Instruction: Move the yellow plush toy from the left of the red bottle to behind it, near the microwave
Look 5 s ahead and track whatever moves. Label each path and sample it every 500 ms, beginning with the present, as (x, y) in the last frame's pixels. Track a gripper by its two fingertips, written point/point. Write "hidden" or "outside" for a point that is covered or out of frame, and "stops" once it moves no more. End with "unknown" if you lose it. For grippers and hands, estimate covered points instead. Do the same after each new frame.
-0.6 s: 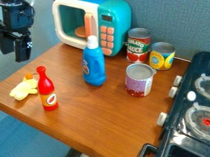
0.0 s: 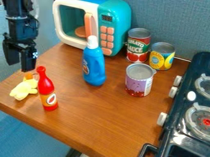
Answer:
yellow plush toy: (25, 88) (25, 88) (25, 88) (24, 87) (24, 87) (24, 69) (38, 59) (50, 54) (52, 63) (55, 65) (55, 65)
black robot gripper: (13, 64)/(28, 71) (14, 70)/(29, 77) (15, 77)/(30, 84) (15, 81)/(30, 87) (18, 83)/(29, 87) (16, 65)/(28, 68) (32, 56)/(42, 59) (44, 51)/(54, 54) (45, 61)/(55, 64) (44, 60)/(58, 63) (32, 55)/(49, 59)

